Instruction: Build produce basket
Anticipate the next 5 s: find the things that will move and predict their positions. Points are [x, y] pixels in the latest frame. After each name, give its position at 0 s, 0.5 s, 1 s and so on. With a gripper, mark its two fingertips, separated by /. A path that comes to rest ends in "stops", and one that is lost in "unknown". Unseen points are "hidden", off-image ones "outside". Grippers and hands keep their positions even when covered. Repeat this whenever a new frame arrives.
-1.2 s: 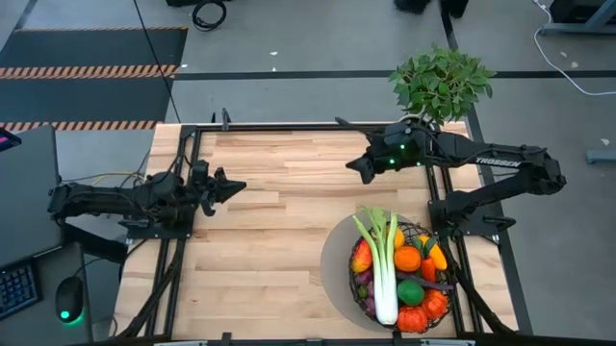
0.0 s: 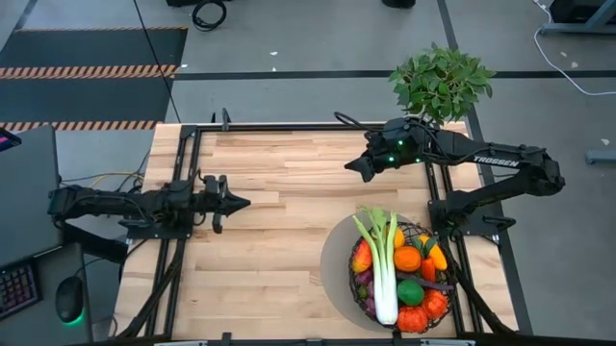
robot's right gripper: [345, 167]/[345, 167] [344, 164]/[344, 164] [341, 153]/[341, 153] [344, 135]/[344, 135] [369, 141]/[369, 141] [381, 158]/[381, 158] [387, 172]/[387, 172] [384, 182]/[384, 182] [381, 193]/[381, 193] stops

